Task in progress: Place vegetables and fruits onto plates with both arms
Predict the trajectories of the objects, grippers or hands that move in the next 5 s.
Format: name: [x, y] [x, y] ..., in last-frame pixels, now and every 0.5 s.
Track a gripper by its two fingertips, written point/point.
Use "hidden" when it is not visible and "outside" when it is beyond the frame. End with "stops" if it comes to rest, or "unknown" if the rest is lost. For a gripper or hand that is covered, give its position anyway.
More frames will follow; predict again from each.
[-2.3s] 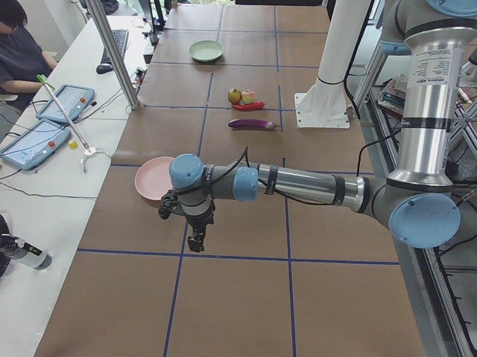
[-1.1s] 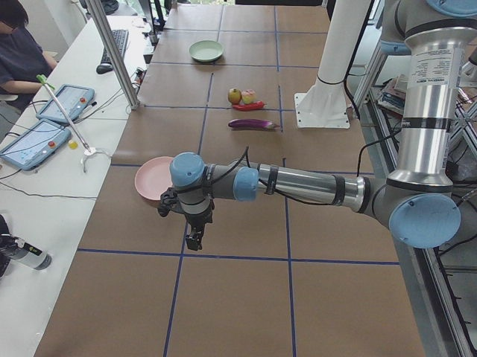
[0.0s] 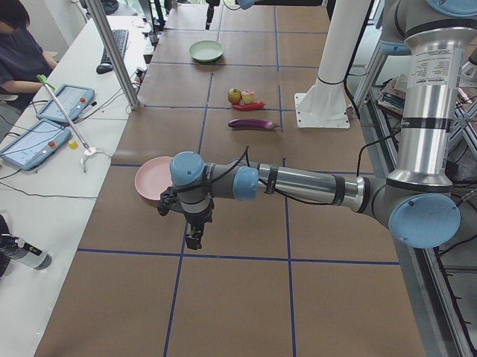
yellow-red pomegranate: [235, 96] [235, 96] [235, 96] [235, 96] [235, 96] [235, 96] [235, 96] [231, 92] [222, 83] [215, 70] [212, 43]
robot's right gripper: [208, 31]/[208, 27] [217, 58]/[218, 51] [222, 78]/[223, 68] [225, 91]/[226, 80] [228, 96]/[229, 84] [230, 98]/[230, 86] [231, 100]/[232, 88] [233, 102]/[233, 90] [229, 98]/[229, 88] [210, 74]/[210, 65] [207, 38]/[205, 32]

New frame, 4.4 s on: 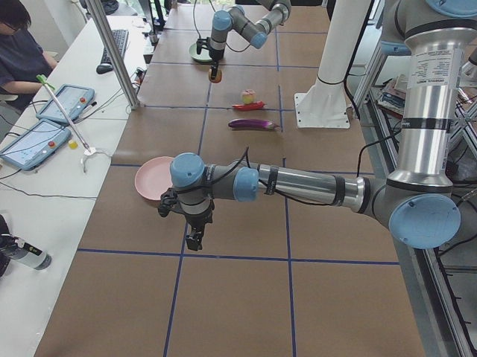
yellow-red pomegranate: [215, 75] [212, 48] [211, 31] [214, 39] [215, 42] [216, 45] stops
robot's right gripper: [213, 79]/[214, 71] [206, 43]/[204, 36] [212, 33]/[209, 27] [215, 42]/[212, 37] [217, 47]/[214, 42] [213, 45]/[208, 39] [215, 51]/[213, 43] [236, 81]/[236, 72] [247, 93]/[246, 82] [248, 96]/[247, 85] [247, 99]/[246, 88]

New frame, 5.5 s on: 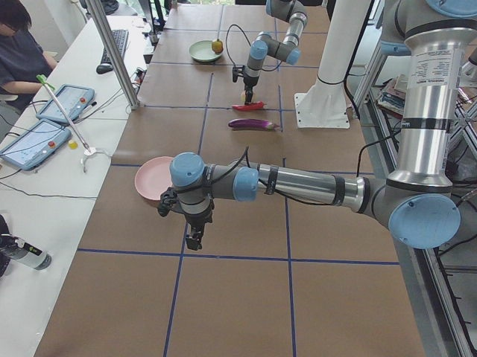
yellow-pink peach: [248, 96] [248, 92] [231, 77] [205, 56] [201, 54] [197, 52] stops
robot's left gripper: [199, 247]/[209, 223] [199, 247]/[209, 223] [199, 247]/[209, 223] [199, 247]/[209, 223] [199, 246]/[209, 222] [199, 245]/[209, 221] [195, 240]/[206, 217] [184, 229]/[198, 207] [181, 210]/[195, 190] [189, 165]/[197, 146] [221, 126]/[226, 110]
robot's right gripper: [247, 105]/[246, 94] [247, 103]/[247, 94] [231, 88]/[231, 79] [202, 62]/[201, 55] [197, 56]/[195, 49] [197, 55]/[195, 46] [195, 29]/[193, 21] [212, 7]/outside [236, 6]/[235, 0] stops

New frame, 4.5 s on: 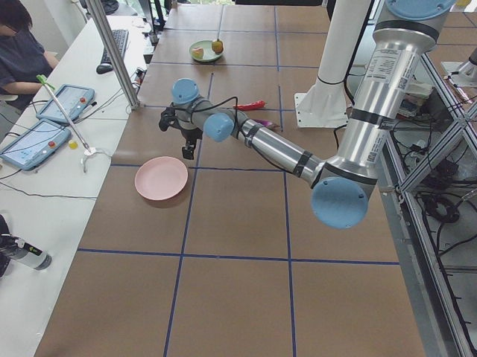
purple eggplant: [253, 124] [253, 124] [253, 124] [249, 124] [227, 126] [205, 128] [188, 145] [172, 164] [161, 177] stops
robot's left gripper: [191, 160]/[199, 142] [224, 124]/[228, 108] [252, 123]/[254, 110] [257, 129]/[258, 120] [251, 127]/[251, 123] [213, 129]/[213, 125] [175, 168]/[176, 164] [165, 183]/[168, 173] [174, 155]/[178, 140] [209, 126]/[209, 111] [238, 115]/[237, 103]

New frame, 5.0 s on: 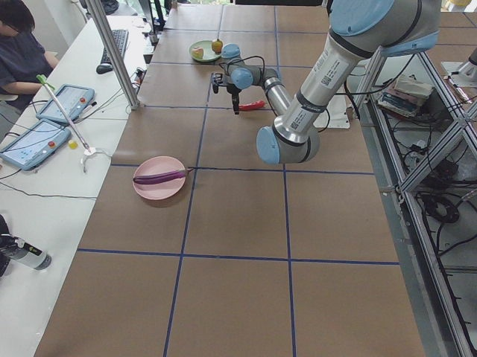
red chili pepper: [250, 106] [250, 106] [250, 106] [242, 107] [216, 117] [182, 135] [167, 158] [159, 171] hidden hidden hidden
robot's left gripper: [237, 115]/[236, 103] [251, 111]/[249, 101] [253, 110]/[252, 104] [249, 111]/[249, 109] [218, 115]/[217, 113] [180, 142]/[181, 140] [162, 169]/[163, 165] [159, 171]/[164, 157] [152, 202]/[163, 184] [146, 243]/[160, 219] [174, 274]/[185, 246]

